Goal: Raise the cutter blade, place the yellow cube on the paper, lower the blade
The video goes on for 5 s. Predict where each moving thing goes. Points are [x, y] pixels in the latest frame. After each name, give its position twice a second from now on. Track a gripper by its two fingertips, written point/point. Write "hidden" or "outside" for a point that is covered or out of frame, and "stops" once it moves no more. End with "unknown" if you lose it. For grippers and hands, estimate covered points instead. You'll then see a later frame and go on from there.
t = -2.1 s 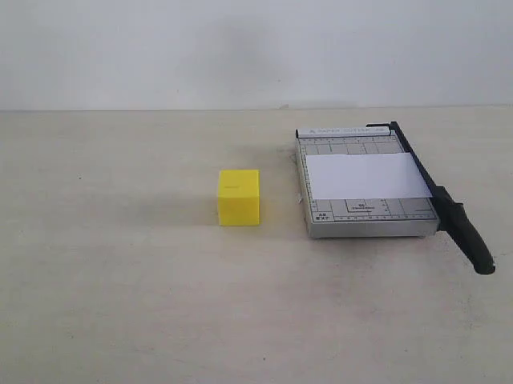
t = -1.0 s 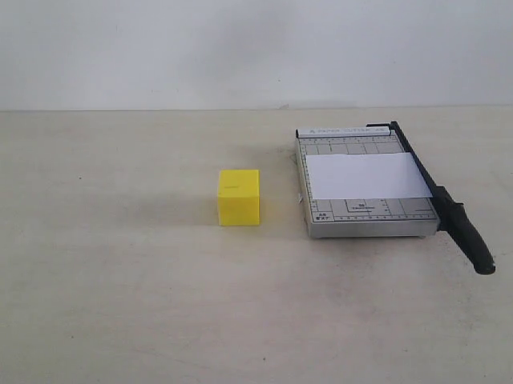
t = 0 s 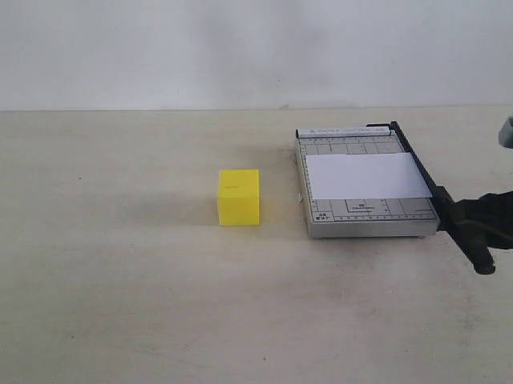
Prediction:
black cutter blade arm: [446, 206] [446, 206] [449, 197] [457, 168] [462, 139] [461, 132] stops
robot's left gripper: outside outside outside outside outside outside outside outside outside [55, 103]/[58, 103] [356, 181]/[359, 182]
robot's right gripper: [451, 234]/[492, 238] [444, 246]/[477, 249] [451, 248]/[468, 249] [480, 165]/[500, 165] [496, 139]/outside [497, 112]/outside [503, 89]/outside outside outside outside outside

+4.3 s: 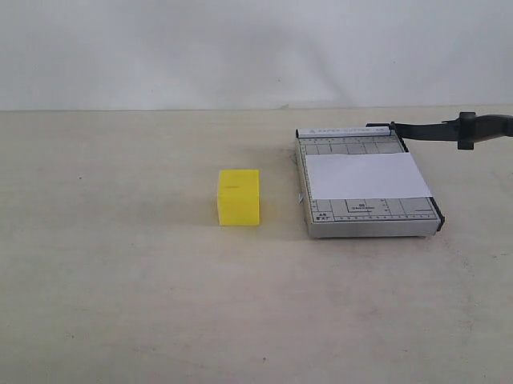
white paper sheet: [366, 176] [366, 176] [366, 176] [366, 176] [366, 176] [366, 176] [370, 175] [386, 175] [396, 174] stops
robot's left gripper: outside [246, 153]/[250, 154] [397, 153]/[400, 154] [402, 166]/[405, 166] [412, 173]/[415, 174] [384, 161]/[388, 162] [357, 177]/[360, 178] [384, 186]/[387, 187] [392, 158]/[395, 159] [370, 120]/[373, 121] [298, 150]/[301, 151]

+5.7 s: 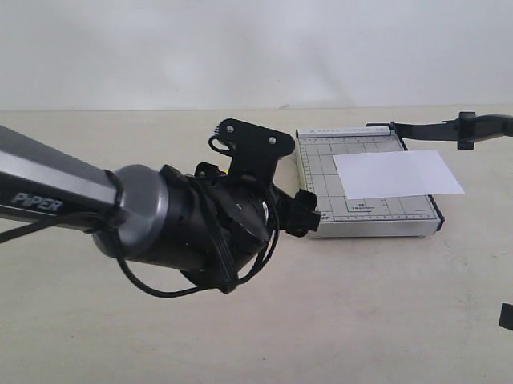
yellow cube: [239, 197] [244, 199] [250, 200] [302, 131] [422, 120] [400, 108] [437, 118] [375, 126] [382, 129] [386, 149] [386, 160]
robot's left gripper: [231, 183]/[298, 202] [219, 184]/[284, 188] [237, 199]/[275, 201] [295, 121]/[339, 130] [411, 114]/[453, 124] [387, 102]/[430, 111] [429, 87]/[438, 134] [354, 104]/[397, 122] [374, 111]/[412, 132] [378, 135]/[413, 157] [375, 151]/[409, 172]

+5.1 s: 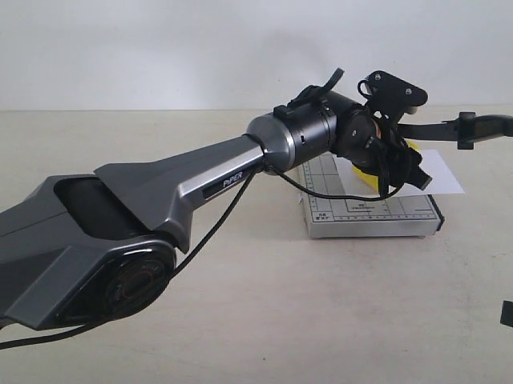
robot's left gripper: [375, 150]/[409, 172] [371, 135]/[425, 169] [395, 90]/[416, 102] [411, 54]/[414, 55] [313, 51]/[316, 51] outside outside outside outside outside outside
robot's right gripper: outside outside outside outside outside outside [481, 296]/[481, 296] [396, 126]/[397, 126] outside outside outside

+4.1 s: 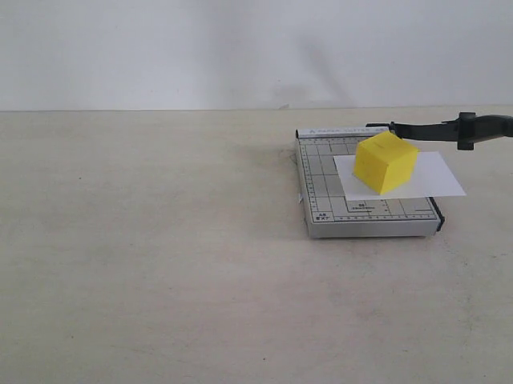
black cutter blade arm: [461, 130] [461, 130] [461, 130] [461, 130] [461, 130] [461, 138] [461, 145] [457, 166] [451, 187] [446, 207] [446, 207]
robot's right gripper: outside outside outside [498, 72]/outside [464, 111]/[501, 110] [489, 119]/[510, 117] [489, 123]/[508, 122] [471, 219]/[489, 219] [463, 257]/[479, 257] [459, 269]/[475, 269] [457, 298]/[481, 298]

